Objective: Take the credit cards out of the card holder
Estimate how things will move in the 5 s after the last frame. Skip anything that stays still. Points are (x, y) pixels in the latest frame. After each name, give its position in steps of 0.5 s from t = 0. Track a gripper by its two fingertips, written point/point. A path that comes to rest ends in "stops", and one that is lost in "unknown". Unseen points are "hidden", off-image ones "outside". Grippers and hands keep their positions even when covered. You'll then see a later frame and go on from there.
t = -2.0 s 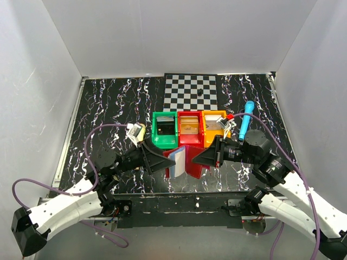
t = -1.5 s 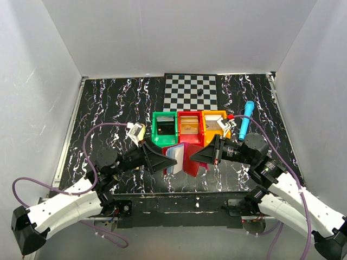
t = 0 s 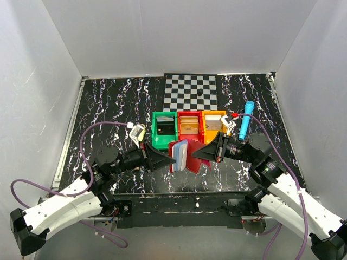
red card holder: (186, 156) (187, 154) (187, 151) (192, 151) (192, 151) (192, 152) (191, 154) (188, 158) (186, 160) (184, 163) (184, 168)
black credit card: hidden hidden hidden hidden hidden (187, 151) (185, 154) (182, 157) (178, 159) (176, 162) (177, 167)
robot's left gripper: (175, 159)/(176, 160) (175, 155)/(176, 156) (174, 153)/(175, 153) (180, 151)/(181, 152) (183, 151)/(184, 151) (180, 152)/(181, 152) (178, 156)/(180, 156) (171, 159)/(174, 160) (157, 164)/(167, 163) (152, 165)/(161, 162) (158, 165)/(168, 163)
robot's right gripper: (192, 153)/(192, 153) (192, 155)/(193, 154) (194, 154)/(195, 152) (191, 153)/(194, 152) (192, 153)/(197, 152) (193, 152)/(196, 152) (195, 154)/(195, 154) (196, 157)/(196, 157) (194, 162)/(194, 162) (188, 162)/(188, 162) (189, 168)/(189, 168)

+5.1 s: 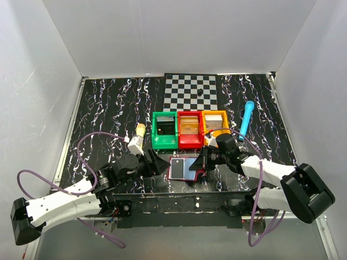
robot's left gripper: (159, 165)/(170, 163) (162, 164)/(173, 163) (162, 164)/(173, 163) (163, 165)/(174, 164) (164, 166)/(175, 165) (164, 165)/(174, 165) (163, 165)/(173, 164) (163, 166)/(173, 165) (174, 164)/(175, 163) (179, 165)/(180, 165) (177, 167)/(178, 167)
robot's right gripper: (190, 168)/(190, 168) (194, 171)/(198, 172) (203, 164)/(210, 165) (193, 175)/(198, 174) (198, 179)/(204, 178) (198, 179)/(204, 178) (198, 171)/(205, 169) (198, 166)/(207, 163) (192, 166)/(198, 165) (188, 168)/(193, 167) (186, 168)/(191, 167)

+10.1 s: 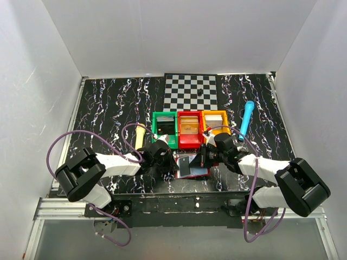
robot's right gripper: (189, 165)/(189, 165) (191, 166)/(191, 166) (189, 166)/(190, 167) (188, 165)/(190, 166) (188, 166)/(189, 167) (188, 166)/(189, 166) (190, 165)/(191, 165) (191, 164)/(192, 165) (192, 168)/(195, 169) stops

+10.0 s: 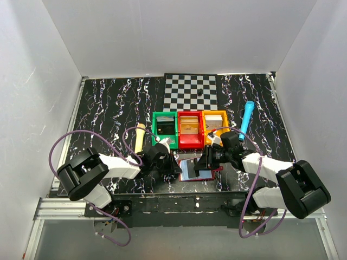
red card holder: (196, 169) (196, 169) (196, 168) (195, 168) (194, 170) (190, 171) stops
black credit card: (193, 168) (193, 168) (194, 167) (195, 167) (197, 168) (202, 163) (193, 166) (184, 177) (182, 177) (181, 178) (175, 163)
robot's left gripper: (180, 171)/(181, 171) (180, 171)/(181, 171) (180, 171)/(181, 171) (180, 171)/(181, 171) (178, 172)/(179, 172) (173, 169)/(183, 169) (167, 149)/(177, 153) (172, 158)/(176, 168) (177, 170)/(177, 174) (178, 174)/(178, 174) (170, 161)/(170, 161)
robot's right gripper: (194, 167)/(196, 168) (195, 167)/(195, 167) (196, 167)/(196, 167) (197, 167)/(197, 167) (200, 167)/(200, 167) (205, 164)/(205, 164) (197, 166)/(197, 166) (187, 176)/(187, 176) (184, 177)/(184, 177) (183, 177)/(184, 176) (190, 159)/(194, 153)

